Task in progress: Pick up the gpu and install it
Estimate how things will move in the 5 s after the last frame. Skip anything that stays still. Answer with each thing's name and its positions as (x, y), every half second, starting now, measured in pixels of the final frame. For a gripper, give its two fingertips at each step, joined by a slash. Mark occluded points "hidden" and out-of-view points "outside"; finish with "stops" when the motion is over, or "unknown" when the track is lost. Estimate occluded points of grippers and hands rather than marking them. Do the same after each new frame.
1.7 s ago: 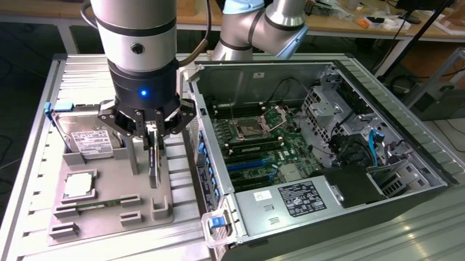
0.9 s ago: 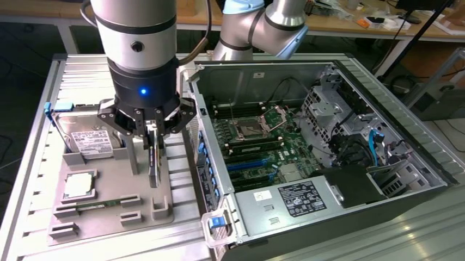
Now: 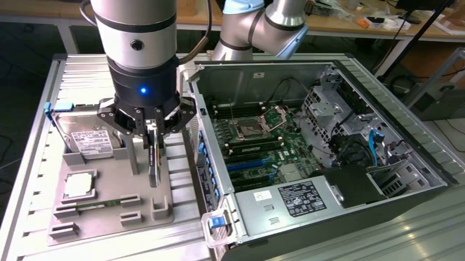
graphics card: (154, 154) (154, 154) (154, 153) (153, 150) (153, 149) (153, 148) (153, 146) (153, 145) stops
gripper: (159, 143)/(148, 143) (159, 142)/(148, 143) (159, 142)/(148, 142) (158, 140)/(148, 140) (158, 138)/(147, 139) (158, 137)/(147, 137) (158, 135)/(147, 136) stops

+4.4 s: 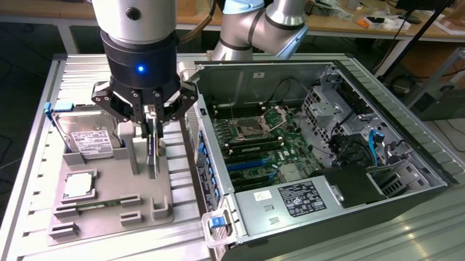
graphics card: (153, 144) (152, 143) (152, 142) (152, 141) (152, 141) (152, 140) (152, 138) (152, 137) stops

